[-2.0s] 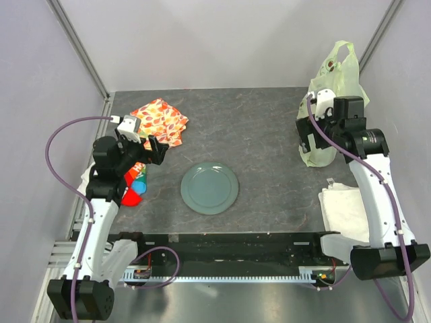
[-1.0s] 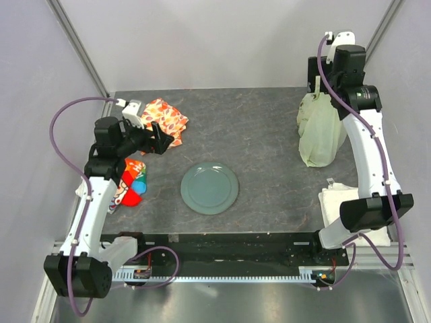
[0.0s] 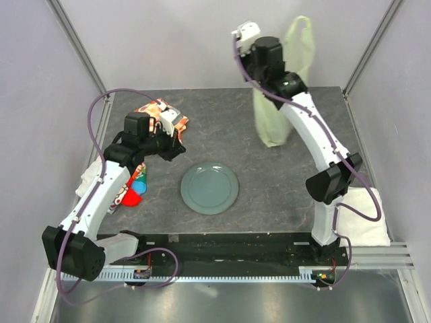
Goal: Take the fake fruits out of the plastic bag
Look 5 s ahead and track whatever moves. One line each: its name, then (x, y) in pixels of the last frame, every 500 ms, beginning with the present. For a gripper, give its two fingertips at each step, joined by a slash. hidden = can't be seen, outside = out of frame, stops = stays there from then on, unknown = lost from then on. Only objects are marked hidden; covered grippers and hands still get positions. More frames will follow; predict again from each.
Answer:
light green avocado-print plastic bag: (281, 91) (233, 121) (240, 115) (246, 117) (246, 118) (250, 108) (249, 119) (245, 137) (252, 141) (252, 141) (247, 137)
yellow-orange round fake fruit: hidden (189, 138) hidden hidden hidden hidden hidden (256, 150) stops
robot's left gripper: (185, 149)/(185, 149) (178, 131)/(189, 136) (193, 70)/(209, 77) (215, 85)/(228, 85) (237, 67)/(251, 72) (240, 65)/(240, 65) (233, 45)/(233, 45) (214, 124)/(216, 125) (193, 119)/(207, 135) (204, 120)/(219, 135) (225, 123)/(225, 123)
robot's right gripper: (246, 62)/(246, 62) (268, 103)/(268, 103) (276, 64)/(276, 64) (258, 96)/(258, 96) (265, 113)/(265, 113) (288, 78)/(288, 78) (299, 58)/(299, 58) (288, 131)/(296, 128) (289, 109)/(310, 96) (259, 134)/(262, 131) (257, 129)/(260, 128)

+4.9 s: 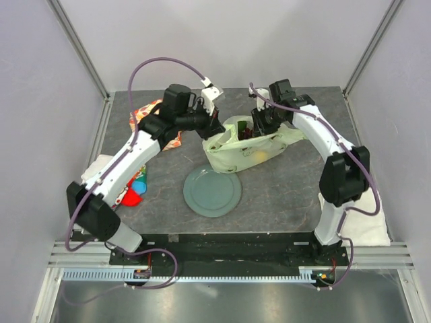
light green avocado-print plastic bag: (246, 145) (247, 120) (243, 128) (238, 138) (237, 141) (237, 143) (236, 143) (236, 142) (235, 141) (236, 139) (235, 137)
yellow-orange round fake fruit: (259, 155) (257, 145) (251, 145) (246, 145) (245, 146) (246, 147) (246, 147) (246, 145) (241, 144) (225, 137) (214, 153)
robot's left gripper: (224, 129)/(224, 129) (224, 69)/(224, 69) (208, 113)/(208, 113) (194, 145)/(194, 145) (190, 134)/(190, 134) (193, 134)/(193, 134) (194, 133)/(194, 133) (195, 134)/(195, 134) (196, 133)/(196, 133) (197, 128)/(197, 128) (185, 118)/(185, 118)
robot's right gripper: (254, 137)/(257, 136) (277, 105)/(280, 104) (264, 123)/(270, 119) (258, 149)/(265, 142) (244, 161)/(248, 156) (251, 162)/(255, 155) (238, 150)/(246, 140) (239, 148)/(251, 135) (242, 144)/(249, 135) (231, 131)/(239, 117) (201, 183)/(203, 170)

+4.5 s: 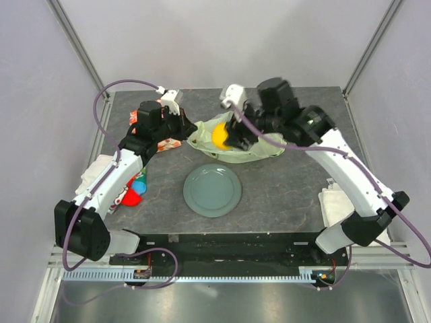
yellow-orange round fake fruit: (223, 136) (213, 155) (202, 175) (195, 188) stops
dark green fake avocado: hidden hidden hidden (229, 138) (229, 140) (230, 140) (229, 138) hidden hidden (230, 124) (232, 133)
robot's left gripper: (196, 127)/(196, 127) (186, 119)/(186, 119) (186, 123)/(186, 123) (185, 122)/(185, 122) (187, 124)/(187, 124) (188, 122)/(188, 122) (190, 123)/(190, 123) (195, 139)/(195, 139) (195, 139)/(195, 139) (196, 137)/(196, 137) (195, 115)/(195, 115)
robot's right gripper: (225, 142)/(231, 128) (199, 185)/(200, 171) (196, 190)/(198, 178) (194, 190)/(198, 172) (226, 125)/(230, 117) (232, 138)/(234, 135) (232, 137)/(236, 127) (224, 134)/(234, 124) (225, 141)/(234, 134) (225, 132)/(233, 125) (227, 142)/(233, 131)

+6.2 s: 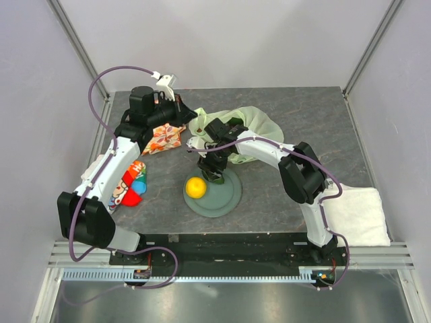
light green avocado-print plastic bag: (237, 135) (237, 135) (237, 135) (237, 136) (238, 137) (239, 135) (239, 135) (240, 135) (242, 132) (242, 133) (256, 140)
green fake lime: (236, 124) hidden hidden hidden hidden hidden hidden hidden (244, 121) hidden hidden
robot's left gripper: (197, 114)/(197, 114) (198, 115)/(198, 115) (200, 115)/(200, 115) (200, 111)/(200, 111) (202, 118)/(202, 118) (206, 123)/(206, 123) (208, 124)/(208, 124) (208, 126)/(208, 126) (210, 123)/(210, 123) (209, 117)/(209, 117) (213, 119)/(213, 119)
robot's right gripper: (210, 180)/(213, 169) (209, 180)/(213, 165) (218, 155)/(223, 138) (229, 143)/(233, 137) (225, 134)/(232, 125) (232, 128)/(242, 114) (232, 122)/(241, 106) (239, 117)/(242, 110) (239, 101)/(242, 97) (225, 125)/(229, 118) (252, 140)/(256, 138)

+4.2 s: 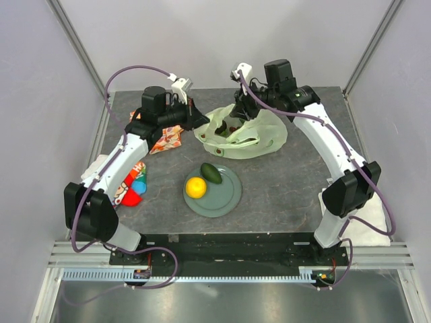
light green avocado-print plastic bag: (242, 133) (248, 136) (264, 143) (278, 152) (285, 159) (284, 157) (284, 157) (284, 160) (284, 163) stops
dark red fake grapes: (242, 133) (242, 133) hidden hidden (292, 162) (273, 145) hidden (291, 162) hidden hidden (301, 165)
green fake lime: (244, 121) hidden hidden hidden hidden (295, 143) hidden hidden hidden hidden hidden
robot's left gripper: (209, 120)/(209, 120) (209, 116)/(209, 116) (227, 132)/(227, 132) (241, 134)/(241, 134) (237, 116)/(237, 116) (236, 127)/(236, 127) (239, 141)/(239, 141) (241, 138)/(241, 138) (240, 139)/(240, 139) (241, 142)/(241, 142) (242, 142)/(242, 142)
robot's right gripper: (230, 115)/(232, 110) (230, 132)/(233, 128) (290, 147)/(294, 145) (280, 155)/(286, 148) (270, 162)/(273, 156) (282, 142)/(286, 138) (284, 124)/(296, 117) (287, 172)/(293, 166) (300, 195)/(304, 187) (296, 168)/(303, 155) (279, 165)/(281, 160)

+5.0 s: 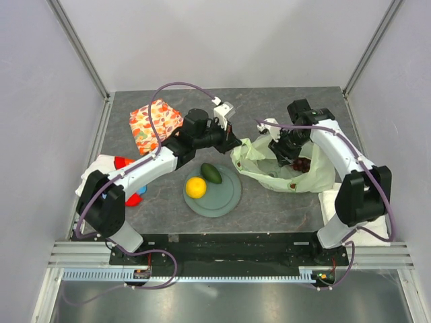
light green avocado-print plastic bag: (286, 164) (286, 159) (286, 154) (287, 153) (289, 153) (288, 154) (287, 156) (288, 157) (290, 156) (292, 154) (293, 153)
dark red fake grapes: (301, 165) (293, 158) (286, 151) (284, 150) (283, 150) (284, 151) (286, 153) (287, 152) (286, 150) hidden hidden
robot's left gripper: (242, 142)/(242, 142) (243, 132)/(243, 132) (244, 135)/(244, 135) (247, 137)/(247, 137) (249, 138)/(249, 138) (250, 132)/(250, 132) (249, 135)/(249, 135) (251, 138)/(251, 138) (253, 139)/(253, 139) (255, 137)/(255, 137) (257, 136)/(257, 136)
robot's right gripper: (279, 165)/(281, 160) (271, 166)/(274, 160) (287, 145)/(298, 137) (291, 147)/(304, 139) (297, 139)/(302, 136) (286, 128)/(292, 124) (294, 171)/(299, 167) (295, 159)/(301, 154) (290, 145)/(296, 141) (304, 147)/(318, 138) (302, 146)/(306, 144)

